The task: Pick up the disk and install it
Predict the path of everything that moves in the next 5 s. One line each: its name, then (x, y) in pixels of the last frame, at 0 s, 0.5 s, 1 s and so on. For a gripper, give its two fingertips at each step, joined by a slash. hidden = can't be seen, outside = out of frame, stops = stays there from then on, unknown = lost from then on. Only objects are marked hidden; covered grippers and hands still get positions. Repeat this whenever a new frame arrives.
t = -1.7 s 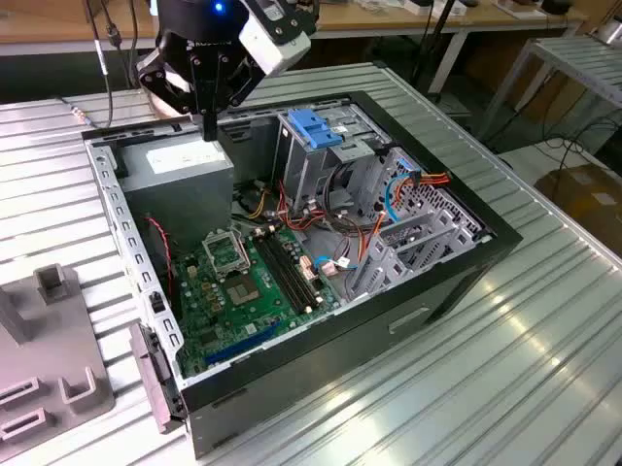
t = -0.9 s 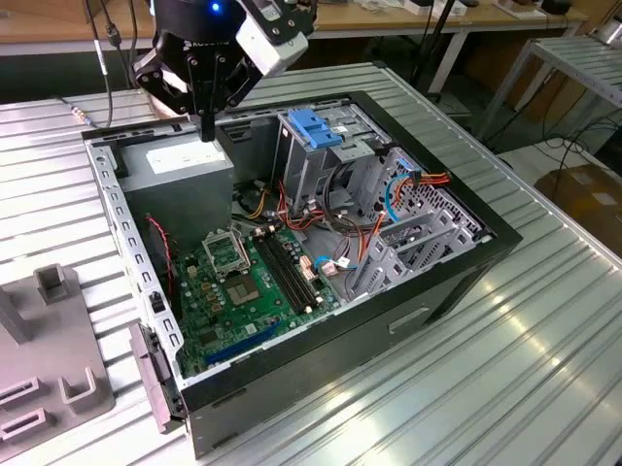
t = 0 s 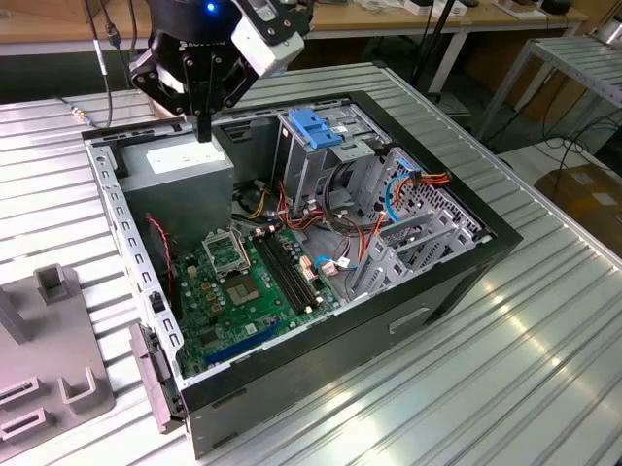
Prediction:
gripper: (205, 140)/(205, 140) (203, 140)/(203, 140) (202, 141)/(201, 141) (199, 141)/(199, 141) (197, 142)/(197, 142) (194, 142)/(194, 142) (193, 143)/(193, 143) (191, 143)/(191, 143) (189, 144)/(189, 144) stops

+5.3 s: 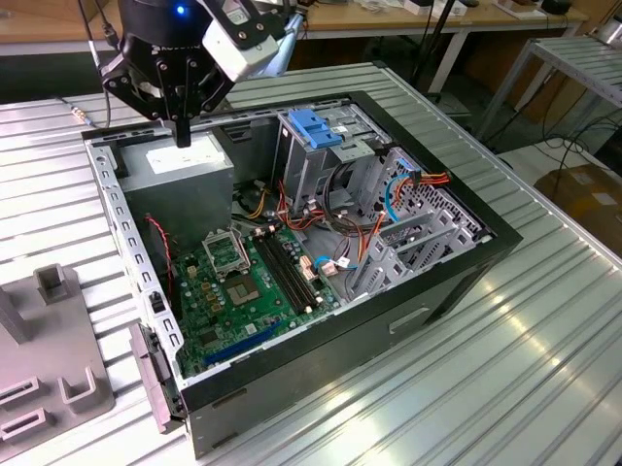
gripper: (185, 145)/(185, 145) (183, 146)/(183, 146) (182, 146)/(181, 146) (179, 147)/(179, 147) (177, 148)/(177, 148) (174, 148)/(174, 148) (171, 149)/(171, 149) (169, 149)/(168, 150) (165, 150)/(164, 150) (162, 151)/(162, 151) (159, 152)/(159, 152)

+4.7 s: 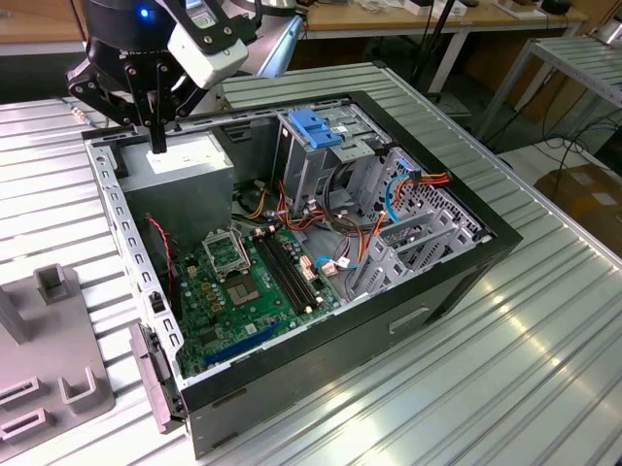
gripper: (161, 151)/(161, 151) (157, 152)/(157, 152) (152, 154)/(152, 154) (148, 154)/(148, 154) (142, 156)/(142, 156) (134, 157)/(133, 157) (126, 158)/(126, 158) (120, 159)/(120, 159) (111, 160)/(111, 160) (101, 161)/(100, 161) (82, 162)/(82, 162)

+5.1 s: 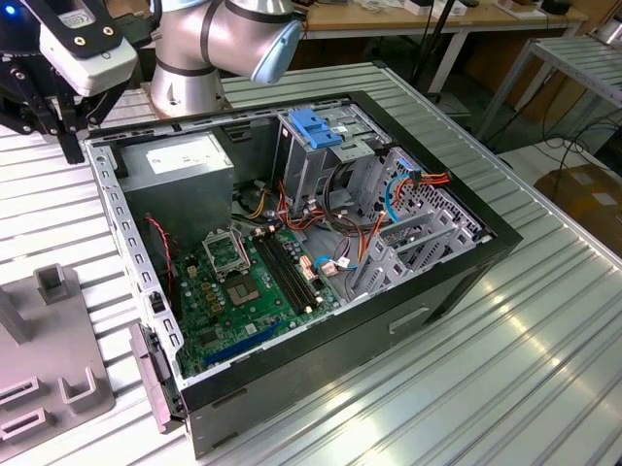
gripper: (81, 162)/(80, 162) (77, 162)/(76, 162) (64, 163)/(64, 164) (47, 165)/(47, 165) (33, 167)/(32, 167) (13, 172)/(13, 172) (1, 175)/(0, 175) outside outside outside outside

